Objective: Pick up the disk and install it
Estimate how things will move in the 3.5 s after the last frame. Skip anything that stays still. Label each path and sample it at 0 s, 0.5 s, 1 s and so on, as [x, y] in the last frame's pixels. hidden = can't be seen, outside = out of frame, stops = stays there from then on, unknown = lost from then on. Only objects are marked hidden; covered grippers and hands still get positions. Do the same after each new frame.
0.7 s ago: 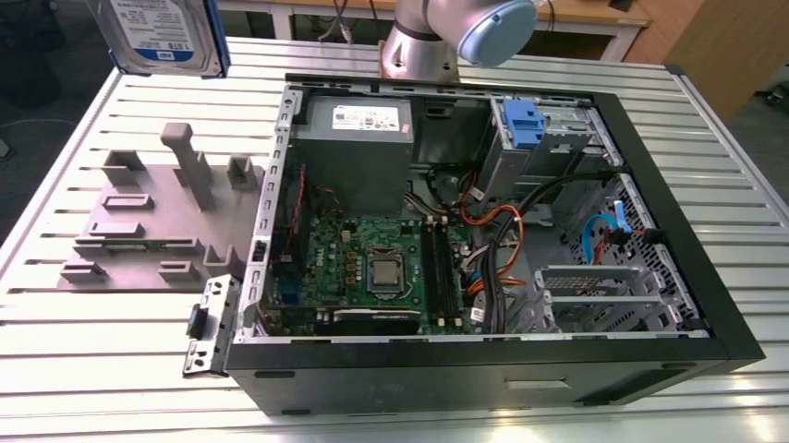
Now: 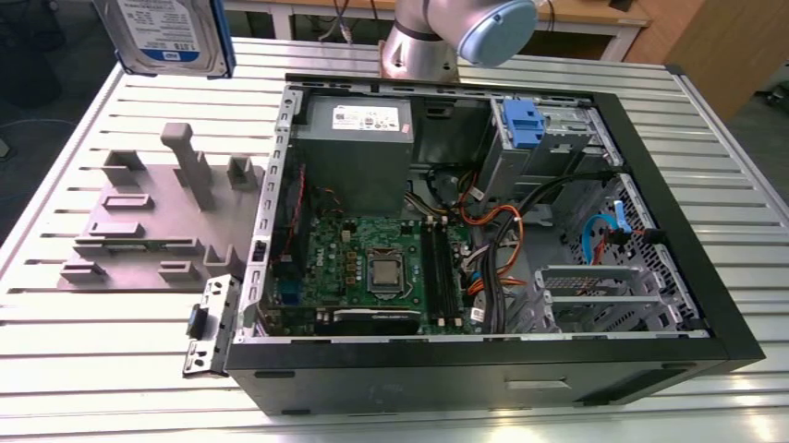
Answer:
hard disk in blue caddy: [160, 17] [163, 18] [166, 18] [169, 18] [172, 18] [175, 19] [179, 20] [183, 20]

